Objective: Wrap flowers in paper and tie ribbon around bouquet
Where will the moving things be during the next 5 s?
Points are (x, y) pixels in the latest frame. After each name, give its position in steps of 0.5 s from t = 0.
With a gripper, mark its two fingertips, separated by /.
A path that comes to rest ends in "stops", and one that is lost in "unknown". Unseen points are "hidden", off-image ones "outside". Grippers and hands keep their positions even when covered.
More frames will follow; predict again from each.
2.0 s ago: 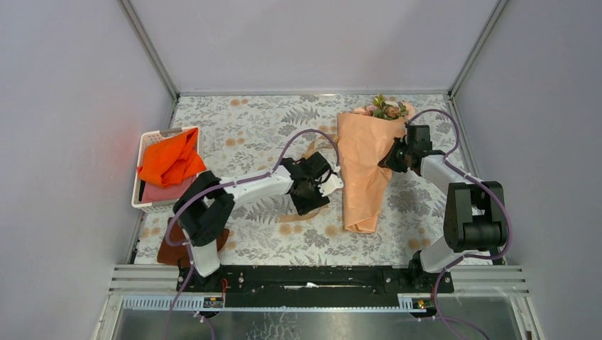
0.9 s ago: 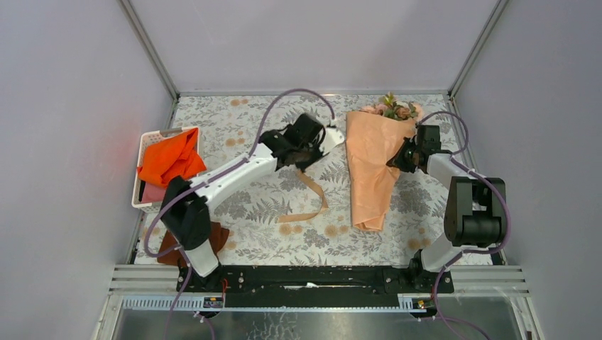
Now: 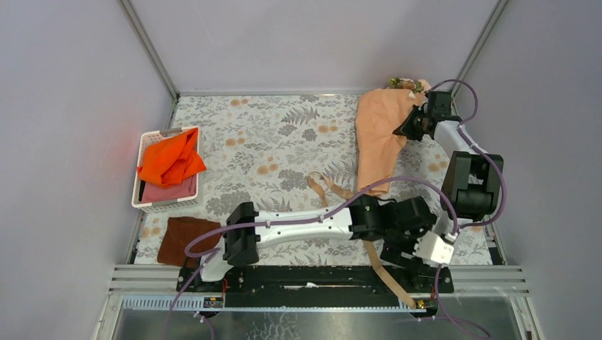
flower bouquet in peach paper: (385, 131) (382, 136) (356, 151) (331, 167) (305, 182) (303, 186) (306, 188) (306, 188) (306, 188) (305, 186) (299, 182)
tan ribbon: (362, 235) (356, 235) (358, 235) (360, 235) (362, 236) (350, 229) (350, 229) (349, 227) (337, 210) (314, 199) (306, 193)
robot's left gripper: (410, 224)/(401, 254) (319, 184)/(322, 211) (313, 205)/(314, 210) (269, 183)/(269, 183) (267, 140)/(267, 140) (311, 184)/(311, 184) (312, 185)/(312, 185) (312, 185)/(312, 185) (311, 185)/(311, 185) (310, 181)/(310, 181) (294, 161)/(294, 161)
robot's right gripper: (395, 133)/(395, 133) (392, 138)/(392, 138) (387, 142)/(387, 142) (357, 153)/(357, 153) (318, 187)/(318, 187) (315, 189)/(316, 189) (323, 193)/(339, 195) (357, 236)/(372, 236) (356, 202)/(356, 202) (295, 191)/(295, 191) (300, 203)/(300, 203)

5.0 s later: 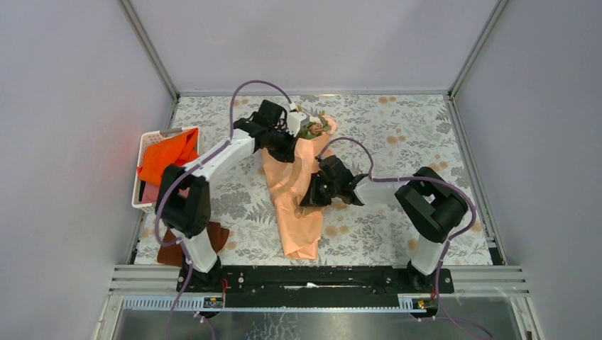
robot's left gripper: (293, 160)/(293, 160) (305, 200)/(305, 200) (315, 187)/(315, 187) (314, 178)/(314, 178) (316, 174)/(316, 174) (302, 144)/(308, 160) (293, 161)/(298, 175) (291, 174)/(291, 174) (294, 161)/(294, 161) (281, 144)/(291, 151) (298, 159)/(309, 173)
robot's right gripper: (301, 203)/(301, 203) (291, 175)/(291, 175) (303, 157)/(312, 160) (323, 173)/(333, 173) (313, 182)/(318, 182) (327, 180)/(327, 180) (328, 180)/(328, 180) (320, 157)/(320, 157) (315, 167)/(315, 167) (316, 176)/(316, 176) (318, 178)/(318, 178)

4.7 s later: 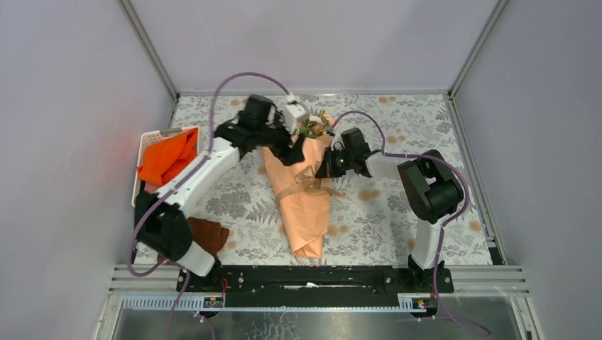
robot's left gripper: (292, 143)/(304, 159) (299, 165)/(306, 175) (302, 154)/(302, 154) (304, 147)/(304, 147) (288, 143)/(288, 143) (285, 136)/(285, 136) (283, 139)/(283, 139) (286, 141)/(286, 141) stops
robot's right gripper: (316, 176)/(316, 176) (318, 178)/(318, 178) (316, 177)/(316, 177) (312, 175)/(312, 175) (301, 183)/(301, 183) (306, 187)/(312, 184) (324, 171)/(327, 171) (321, 203)/(324, 203) (317, 194)/(324, 193) (315, 197)/(325, 195) (320, 200)/(322, 200)

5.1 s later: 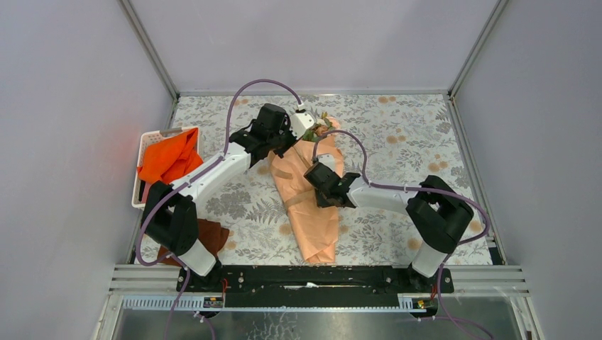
flower bouquet in peach paper: (308, 185) (308, 185) (304, 182) (303, 169) (305, 157) stops
tan ribbon: (302, 185) (302, 185) (294, 182) (294, 177) (311, 179) (302, 182) (282, 178) (275, 177) (274, 177) (277, 177) (279, 176)
robot's left gripper: (289, 143)/(289, 143) (289, 143)/(289, 143) (274, 148)/(274, 148) (236, 175)/(236, 175) (220, 173)/(220, 173) (219, 173)/(222, 176) (301, 136)/(309, 161) (322, 152)/(323, 154) (319, 146)/(319, 146) (317, 148)/(317, 148) (288, 169)/(294, 187)
robot's right gripper: (322, 200)/(323, 200) (326, 201)/(326, 201) (315, 195)/(315, 195) (378, 156)/(378, 156) (409, 192)/(409, 192) (408, 177)/(408, 177) (328, 135)/(328, 135) (321, 130)/(321, 130) (317, 166)/(331, 154) (304, 157)/(304, 157) (305, 153)/(305, 153)

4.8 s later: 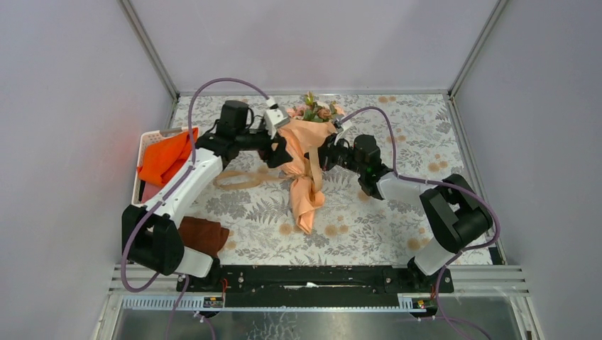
flower bouquet in peach paper: (308, 157) (306, 157) (305, 158) (307, 159) (309, 160) (307, 159) (330, 156) (342, 154) (343, 154) (347, 152) (339, 150)
tan ribbon: (279, 177) (279, 175) (279, 173) (287, 174) (294, 175) (293, 173) (321, 172) (335, 172) (329, 171) (326, 167) (326, 165)
robot's left gripper: (286, 142)/(295, 159) (311, 176)/(310, 203) (311, 197)/(305, 220) (305, 200)/(297, 224) (265, 173)/(264, 198) (266, 164)/(269, 179) (245, 161)/(245, 161) (241, 157)/(243, 166) (301, 168)/(300, 191) (316, 160)/(316, 174) (301, 169)/(301, 169)
robot's right gripper: (305, 154)/(305, 154) (303, 151)/(303, 151) (299, 150)/(299, 150) (300, 147)/(300, 147) (301, 147)/(301, 147) (301, 149)/(301, 149) (354, 148)/(354, 148) (367, 178)/(367, 178) (365, 168)/(365, 168) (365, 163)/(365, 163) (370, 153)/(370, 153)

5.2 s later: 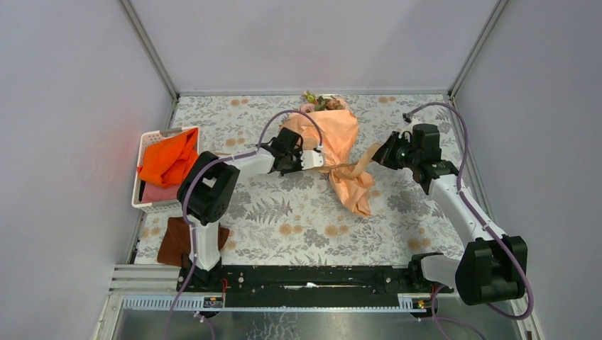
flower bouquet in peach paper: (335, 149) (323, 147) (319, 151) (316, 153) (315, 155) stops
tan ribbon: (326, 164) (316, 166) (313, 173) (311, 182) (310, 184) (309, 185) (314, 187) stops
robot's left gripper: (290, 166)/(290, 166) (267, 164)/(267, 164) (264, 166)/(264, 166) (299, 175)/(299, 175) (299, 178)/(299, 178) (298, 173)/(298, 173) (304, 183)/(304, 183) (301, 178)/(301, 178) (298, 169)/(301, 177) (298, 169)/(306, 188) (293, 163)/(298, 182)
robot's right gripper: (371, 155)/(371, 155) (371, 172)/(371, 172) (355, 182)/(356, 182) (384, 180)/(394, 190) (346, 172)/(362, 172) (318, 181)/(327, 169) (309, 188)/(313, 173) (301, 181)/(303, 170) (302, 172)/(302, 172) (306, 167)/(306, 167) (306, 166)/(306, 166)

